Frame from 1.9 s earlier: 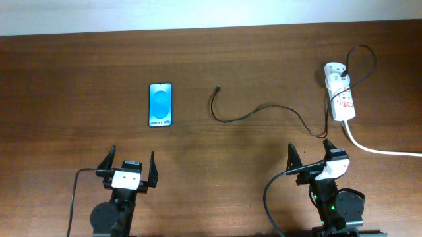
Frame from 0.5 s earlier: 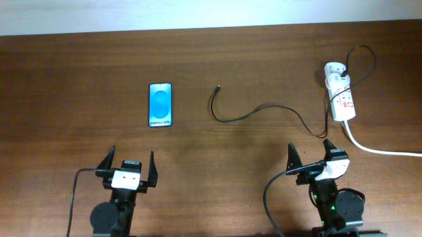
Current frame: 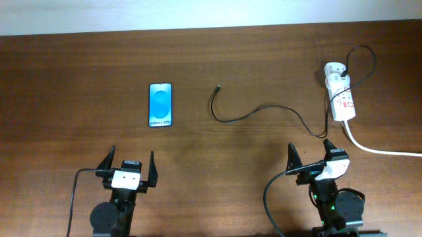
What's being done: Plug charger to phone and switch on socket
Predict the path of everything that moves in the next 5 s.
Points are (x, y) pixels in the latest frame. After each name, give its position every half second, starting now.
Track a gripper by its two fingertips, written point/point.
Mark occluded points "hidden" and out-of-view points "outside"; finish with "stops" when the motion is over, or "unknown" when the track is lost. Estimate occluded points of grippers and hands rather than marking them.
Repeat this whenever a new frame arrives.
robot's left gripper: (114, 148)/(151, 153) (114, 148)/(151, 153) (114, 148)/(151, 153) (114, 148)/(151, 153) (112, 146)/(150, 150) (114, 148)/(150, 150) (112, 113)/(149, 117) (134, 79)/(165, 80) (141, 94)/(170, 91) (146, 105)/(174, 102) (147, 108)/(174, 105)

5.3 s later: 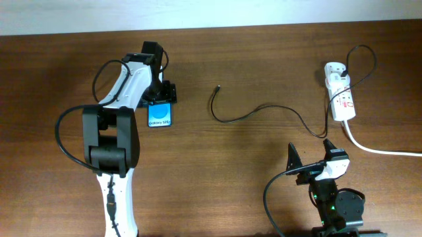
blue-screen Galaxy smartphone: (160, 105) (159, 101) (168, 101) (158, 102) (153, 102) (161, 100) (171, 93) (181, 84) stops
robot's left gripper: (148, 107)/(173, 104) (149, 106)/(171, 103) (161, 101)/(182, 92) (153, 109)/(169, 93) (146, 112)/(159, 94) (153, 111)/(165, 92) (173, 106)/(181, 83) (181, 94)/(183, 68) stops
robot's right gripper: (291, 144)/(324, 140) (291, 144)/(324, 140) (291, 144)/(324, 140) (286, 146)/(314, 144) (266, 123)/(290, 126) (256, 110)/(275, 114) (260, 109)/(282, 116) stops

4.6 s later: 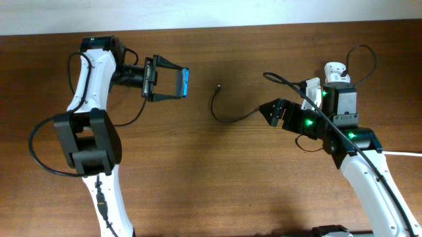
blue-screen Galaxy smartphone: (183, 82) (183, 82) (183, 83) (183, 84) (183, 85) (181, 88) (182, 97) (190, 105) (200, 111) (204, 114) (204, 120)
robot's left gripper: (180, 95)/(182, 69) (180, 95)/(182, 69) (180, 96)/(182, 70) (179, 96)/(182, 70) (179, 97)/(182, 71) (178, 100)/(182, 74) (176, 108)/(183, 84) (178, 117)/(190, 97) (195, 122)/(209, 103) (199, 123)/(213, 105) (199, 123)/(213, 105)
robot's right gripper: (261, 108)/(283, 115) (261, 108)/(283, 115) (260, 110)/(281, 119) (260, 110)/(281, 119) (259, 110)/(280, 119) (257, 103)/(276, 112) (242, 106)/(260, 112) (222, 111)/(240, 116) (208, 115)/(222, 120) (210, 115)/(219, 119) (210, 115)/(214, 117)

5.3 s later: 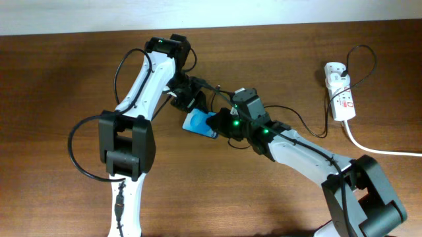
blue-screen Galaxy smartphone: (204, 124) (241, 77) (261, 44) (248, 43) (237, 42) (190, 58) (160, 68) (158, 68) (158, 68) (161, 67) (165, 66)
black charger cable: (297, 109) (297, 109) (297, 109) (297, 109) (297, 109) (297, 109) (297, 109) (297, 109) (297, 109) (302, 107) (313, 104)
robot's left gripper: (207, 112)/(207, 112) (220, 74)/(224, 69) (230, 44)/(232, 36) (241, 39)/(243, 32) (243, 36)/(244, 35) (179, 52)/(179, 51) (159, 58)/(159, 57) (159, 59)/(159, 58) (159, 59)/(159, 58) (159, 59)/(159, 58) (167, 56)/(167, 55)
robot's right gripper: (209, 121)/(209, 121) (260, 90)/(261, 90) (260, 49)/(260, 50) (248, 52)/(248, 52) (246, 48)/(245, 54) (224, 106)/(238, 113) (214, 70)/(226, 73) (214, 86)/(220, 90) (209, 92)/(214, 94) (226, 69)/(226, 69) (256, 87)/(256, 87)

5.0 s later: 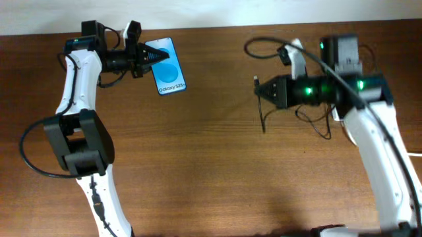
blue-screen Galaxy smartphone: (166, 66) (177, 68) (188, 70) (195, 71) (194, 71) (195, 70) (197, 74) (198, 92) (200, 108) stops
black charger cable: (313, 104) (303, 107) (292, 111) (286, 113) (286, 112) (287, 112) (287, 113) (287, 117) (288, 121) stops
robot's left gripper: (168, 56)/(168, 55) (189, 58)/(189, 58) (197, 61)/(197, 60) (198, 61)/(198, 60) (198, 61)/(198, 60) (198, 61)/(198, 60) (203, 62)/(203, 61) (197, 87)/(197, 87) (205, 102)/(206, 102) (191, 102)/(204, 99) (161, 72)/(177, 71)
robot's right gripper: (257, 91)/(257, 91) (238, 119)/(238, 119) (203, 110)/(203, 110) (198, 113)/(198, 113) (198, 112)/(198, 112) (200, 110)/(200, 110) (202, 104)/(205, 105) (213, 114)/(228, 118) (219, 125)/(235, 129) stops

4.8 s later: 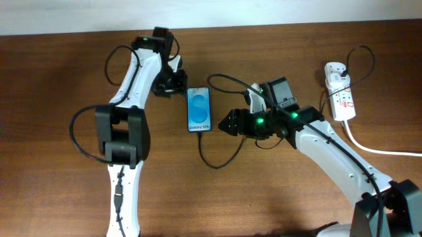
robot's left gripper: (171, 98)/(187, 96) (141, 51)/(161, 49) (121, 41)/(160, 39) stops
robot's right gripper: (220, 126)/(237, 130) (271, 110)/(291, 117) (355, 83)/(375, 100) (351, 92)/(372, 107) (347, 88)/(368, 103) (345, 88)/(364, 104) (345, 95)/(363, 110) (354, 66)/(384, 77) (326, 101)/(358, 107) (299, 128)/(338, 119) (287, 146)/(321, 139)

